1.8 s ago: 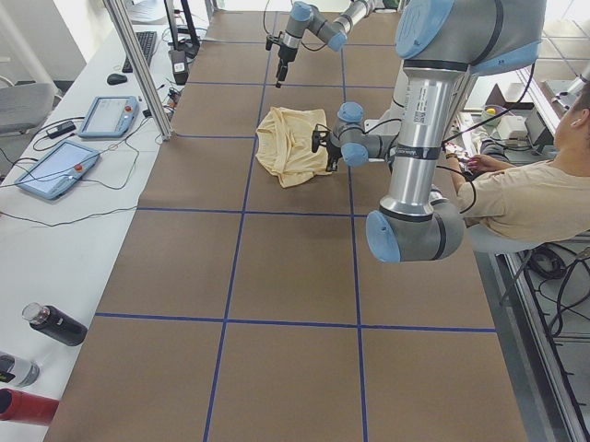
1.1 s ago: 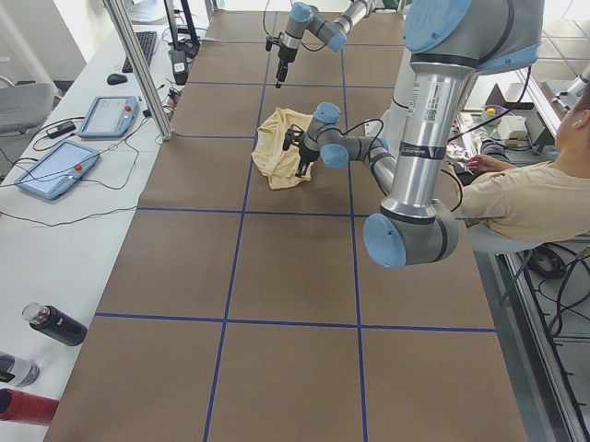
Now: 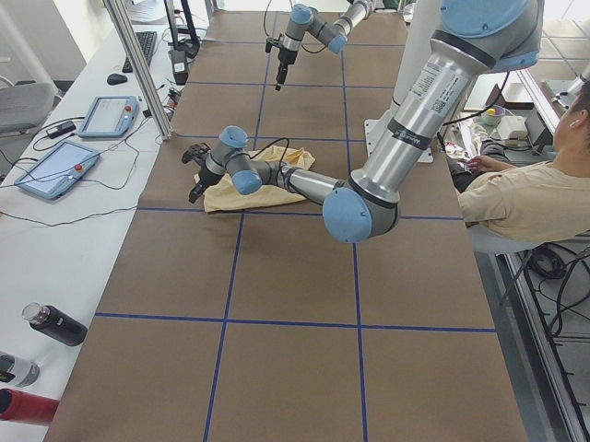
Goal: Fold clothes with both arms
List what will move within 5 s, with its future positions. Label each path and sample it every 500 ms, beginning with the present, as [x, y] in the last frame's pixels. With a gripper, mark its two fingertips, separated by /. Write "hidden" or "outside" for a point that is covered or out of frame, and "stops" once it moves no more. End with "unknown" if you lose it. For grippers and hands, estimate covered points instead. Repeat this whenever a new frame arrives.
pale yellow shirt: [259, 180] [259, 180] [259, 180] [259, 180] [259, 180] [259, 180] [260, 179] [271, 163] [282, 148] [286, 143] [288, 142]
robot's left gripper: [192, 201]/[197, 196] [180, 211]/[198, 197] [183, 211]/[199, 196] stops
robot's right gripper: [277, 91]/[278, 82] [265, 114]/[269, 105] [265, 142]/[272, 133] [269, 149]/[274, 140] [271, 151]/[275, 142] [271, 151]/[274, 145] [273, 148]/[273, 148] [279, 138]/[279, 138] [297, 116]/[297, 116] [311, 113]/[311, 113] [307, 115]/[308, 110]

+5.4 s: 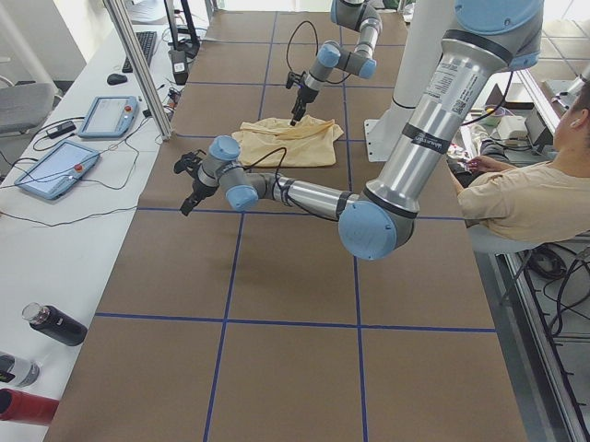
robot's left gripper: [186, 213]/[201, 199] [186, 214]/[201, 199] [186, 214]/[201, 199] [186, 214]/[202, 199] [186, 214]/[202, 199] [186, 214]/[202, 199] [186, 214]/[202, 199] [189, 208]/[204, 192] [243, 180]/[251, 160] [303, 166]/[305, 146] [324, 167]/[324, 148]
robot's right gripper: [291, 125]/[293, 115] [284, 134]/[285, 126] [286, 134]/[287, 128] [288, 132]/[288, 132] [293, 124]/[293, 124] [293, 117]/[293, 117] [286, 113]/[286, 113] [285, 114]/[285, 105] [294, 102]/[295, 92] [298, 101]/[299, 91] [299, 101]/[299, 91]

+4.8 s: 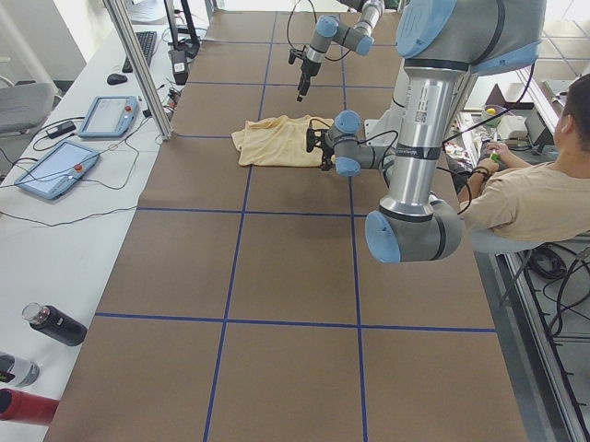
robot's left gripper: [320, 167]/[320, 147] [327, 166]/[327, 151] [329, 163]/[329, 154] [329, 159]/[329, 159] [329, 157]/[329, 156] [329, 156]/[329, 156] [329, 156]/[329, 155] [329, 156]/[329, 156] [329, 156]/[329, 156] [330, 153]/[330, 152] [341, 131]/[341, 131]
robot's right gripper: [299, 101]/[299, 91] [299, 102]/[300, 92] [300, 102]/[300, 92] [301, 103]/[302, 93] [311, 114]/[313, 105] [315, 121]/[317, 114] [317, 125]/[318, 118] [317, 125]/[319, 120] [318, 123]/[318, 122] [318, 120]/[318, 120] [328, 109]/[328, 109]

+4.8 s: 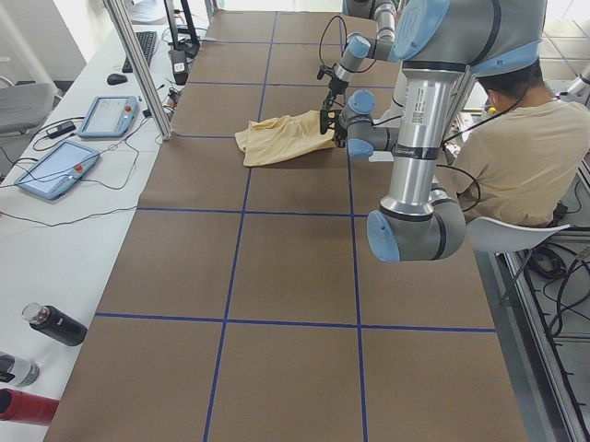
pale yellow shirt: [285, 138] [291, 139] [298, 141] [297, 142] [293, 144] [291, 144] [289, 144] stops
robot's left gripper: [334, 140]/[334, 140] [352, 120]/[352, 119] [337, 129]/[337, 128] [308, 131]/[308, 131] [290, 144]/[290, 143] [283, 154]/[283, 154] [276, 155]/[276, 146] [270, 159]/[274, 141] stops
robot's right gripper: [322, 115]/[322, 115] [336, 100]/[336, 100] [320, 109]/[320, 108] [301, 106]/[301, 105] [286, 109]/[286, 108] [276, 111]/[277, 111] [270, 111]/[273, 104] [284, 118]/[287, 108] [295, 127]/[296, 120] [287, 119]/[287, 119] [267, 114]/[267, 114]

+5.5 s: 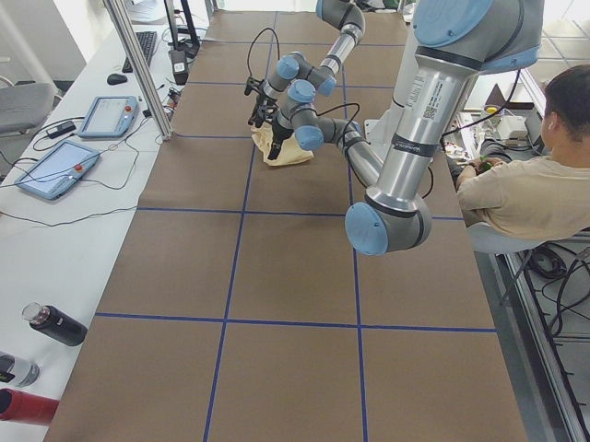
robot's left gripper: [270, 158]/[274, 140] [273, 154]/[278, 136] [274, 159]/[282, 141] [251, 193]/[267, 178] [225, 271]/[249, 250] [240, 334]/[260, 304] [259, 332]/[272, 298] [262, 333]/[274, 299] [263, 331]/[275, 298] [265, 334]/[277, 301] [260, 329]/[273, 296]
robot's right gripper: [250, 124]/[250, 123] [244, 119]/[246, 110] [255, 87]/[257, 75] [273, 43]/[270, 32] [294, 12]/[291, 3] [314, 11]/[312, 2] [306, 11]/[305, 2] stops

